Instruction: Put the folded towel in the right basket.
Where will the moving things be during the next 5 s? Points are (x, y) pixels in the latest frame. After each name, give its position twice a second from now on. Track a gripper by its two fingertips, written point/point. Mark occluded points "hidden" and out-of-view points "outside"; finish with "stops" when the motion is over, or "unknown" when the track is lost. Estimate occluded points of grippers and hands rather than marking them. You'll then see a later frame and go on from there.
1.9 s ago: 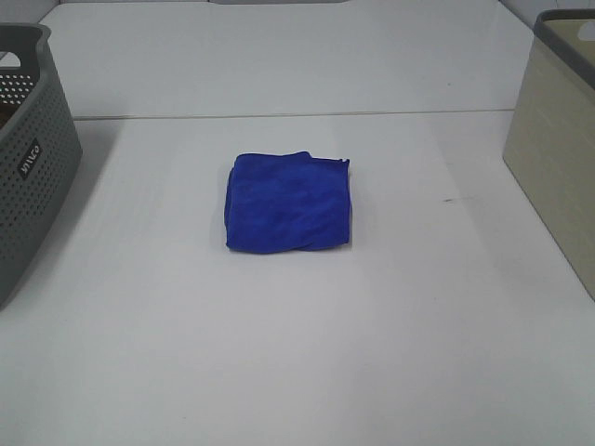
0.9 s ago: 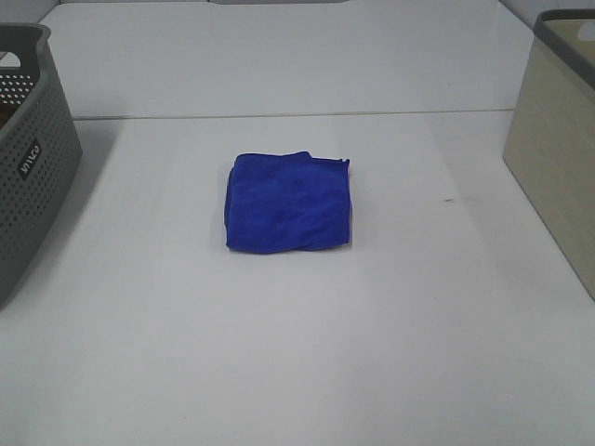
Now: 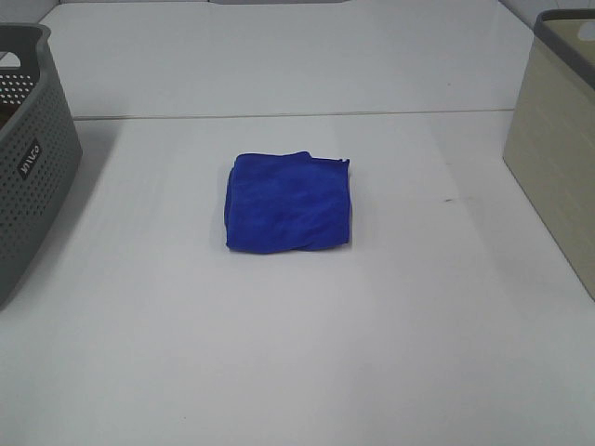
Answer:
folded blue towel: (288, 202) (288, 202) (288, 202) (288, 202) (288, 202) (288, 202) (288, 202) (288, 202) (288, 202) (302, 165) (319, 122)
black robot gripper: outside outside outside outside outside outside (327, 128)/(387, 159) (324, 181)/(378, 204) (289, 182)/(345, 202) (298, 140)/(333, 152) (314, 92)/(325, 96)

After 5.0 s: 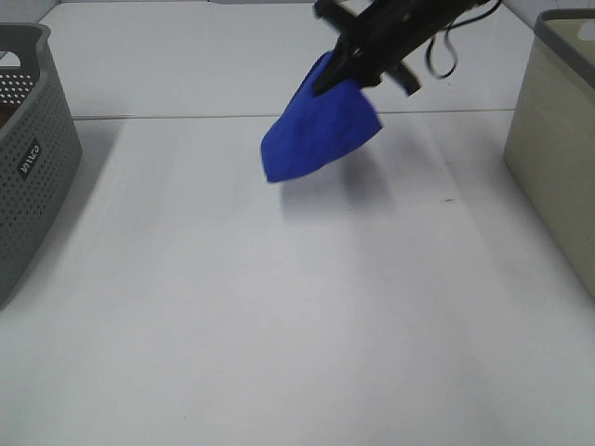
folded blue towel: (319, 122) (569, 13) hidden hidden hidden hidden hidden hidden hidden hidden hidden

